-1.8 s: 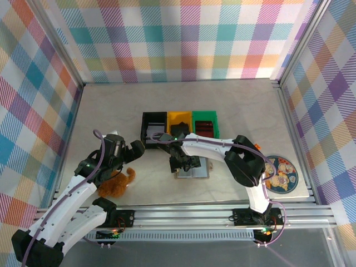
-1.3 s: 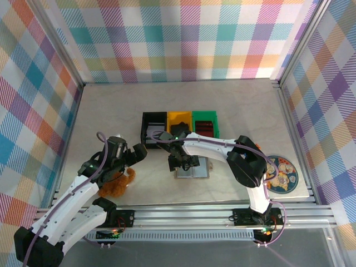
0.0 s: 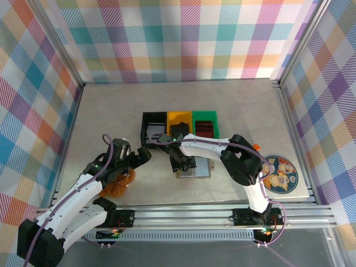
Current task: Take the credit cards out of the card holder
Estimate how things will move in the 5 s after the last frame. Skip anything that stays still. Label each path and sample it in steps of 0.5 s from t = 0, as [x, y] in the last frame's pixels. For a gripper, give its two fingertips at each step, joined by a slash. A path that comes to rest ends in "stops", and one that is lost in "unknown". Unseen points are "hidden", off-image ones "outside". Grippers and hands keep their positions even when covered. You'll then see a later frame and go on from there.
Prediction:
robot's left gripper: [132, 163]/[148, 154] [133, 164]/[149, 155] [133, 164]/[149, 155] [133, 164]/[149, 155] [134, 165]/[151, 156] [157, 158]/[171, 153] [180, 163]/[193, 162] [190, 163]/[201, 162] [190, 165]/[201, 163] [188, 165]/[198, 163] [191, 163]/[199, 161]
robot's right gripper: [180, 169]/[190, 166] [183, 168]/[189, 166] [187, 163]/[191, 162] [196, 163]/[201, 162] [204, 163]/[209, 163] [203, 159]/[212, 158] [203, 158]/[209, 159] [206, 161]/[210, 162] stops

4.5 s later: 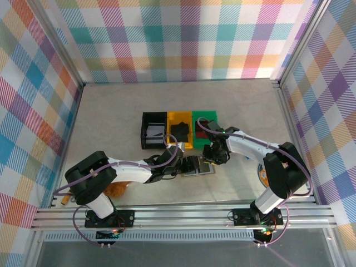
robot's left gripper: [188, 166]/[198, 163] [190, 163]/[199, 161] [191, 162]/[198, 160] [193, 165]/[197, 163] [195, 164]/[199, 163] [194, 165]/[198, 164] [197, 165]/[200, 164] [198, 164]/[198, 164] [197, 164]/[197, 164] stops

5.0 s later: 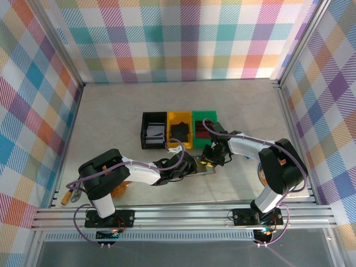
black credit card: [200, 165] [200, 165] [198, 165] [196, 165] [192, 165] [191, 165] [191, 165] [190, 165] [189, 165] [191, 166] [192, 166]
robot's left gripper: [195, 164]/[195, 164] [193, 165]/[195, 164] [193, 165]/[193, 165] [192, 164]/[192, 164] [189, 164]/[189, 164] [188, 164]/[188, 164] [189, 167]/[189, 167] [188, 164]/[188, 164] [186, 164]/[186, 164] [188, 165]/[188, 165] [189, 168]/[191, 167]

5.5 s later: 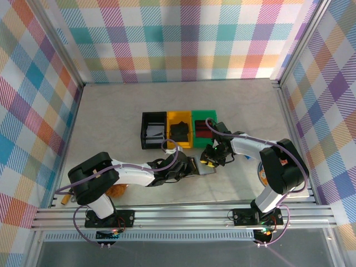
black credit card: [192, 166] [189, 161] [177, 151] [171, 141] [173, 134] [177, 136] [181, 135] [188, 139] [194, 145] [202, 144] [214, 141]
robot's left gripper: [193, 166]/[193, 166] [189, 162]/[189, 162] [174, 149]/[174, 149] [166, 140]/[166, 140] [172, 135]/[172, 135] [174, 137]/[174, 137] [178, 136]/[178, 136] [188, 141]/[188, 141] [192, 147]/[192, 147] [194, 147]/[194, 147] [194, 149]/[194, 147]
robot's right gripper: [202, 162]/[207, 165] [202, 162]/[207, 165] [203, 165]/[209, 168] [199, 156]/[213, 161] [206, 149]/[222, 153] [207, 146]/[223, 148] [204, 146]/[218, 148] [200, 144]/[209, 146] [199, 144]/[205, 145] [199, 143]/[202, 144] [202, 144]/[202, 144]

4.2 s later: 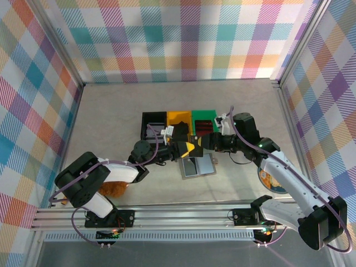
black credit card: [196, 146] [207, 143] [218, 140] [222, 139] [214, 141] [207, 142] [204, 144] [203, 145] [201, 146] [200, 146] [197, 146]
robot's left gripper: [194, 146]/[194, 146] [194, 148]/[194, 148] [192, 150]/[192, 147] [188, 154]/[193, 160] [193, 152]/[200, 161] [199, 149]/[204, 159] [193, 146]/[199, 157] [192, 145]/[197, 153] [194, 144]/[198, 150] [196, 146]/[198, 150] [197, 147]/[197, 147]
robot's right gripper: [199, 142]/[204, 143] [200, 143]/[200, 143] [214, 138]/[214, 139] [225, 134]/[226, 135] [220, 138]/[220, 138] [211, 139]/[212, 139] [208, 142]/[208, 142] [207, 142]/[207, 142] [204, 142]/[204, 143] stops

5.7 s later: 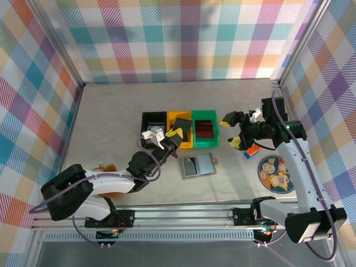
robot's left gripper: [180, 128]/[180, 128] [175, 128]/[175, 128] [178, 130]/[178, 130] [180, 130]/[180, 130] [181, 130]/[181, 130] [182, 130]/[183, 127] [177, 134]/[185, 122] [173, 130]/[188, 125] [161, 164]/[180, 166] [164, 172]/[184, 176] [162, 173]/[182, 176]
robot's right gripper: [221, 124]/[228, 140] [226, 125]/[234, 140] [226, 126]/[235, 140] [226, 127]/[235, 142] [226, 128]/[235, 142] [225, 128]/[234, 142] [224, 132]/[234, 147] [205, 150]/[215, 155] [198, 157]/[204, 160] [196, 161]/[201, 163] [195, 163]/[199, 164]

